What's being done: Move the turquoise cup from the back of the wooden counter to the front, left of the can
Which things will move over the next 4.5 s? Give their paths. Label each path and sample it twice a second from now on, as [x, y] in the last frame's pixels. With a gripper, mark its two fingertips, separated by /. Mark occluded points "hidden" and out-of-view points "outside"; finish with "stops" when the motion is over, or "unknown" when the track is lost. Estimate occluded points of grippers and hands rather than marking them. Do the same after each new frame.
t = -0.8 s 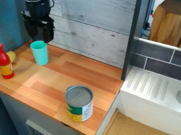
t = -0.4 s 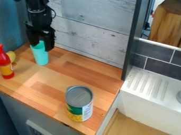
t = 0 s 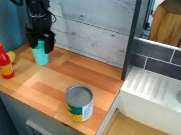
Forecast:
turquoise cup: [40, 53] [40, 53] [40, 54] [40, 54] [33, 44] [34, 66] [35, 80] [38, 81] stops
black robot gripper: [33, 48]/[48, 54] [38, 49]/[51, 54] [40, 50]/[47, 54] [43, 55]/[46, 57] [36, 45]/[38, 47] [36, 68]/[38, 70] [37, 83]/[39, 86] [39, 84]/[43, 88] [27, 72]/[39, 79] [6, 30]/[23, 34]

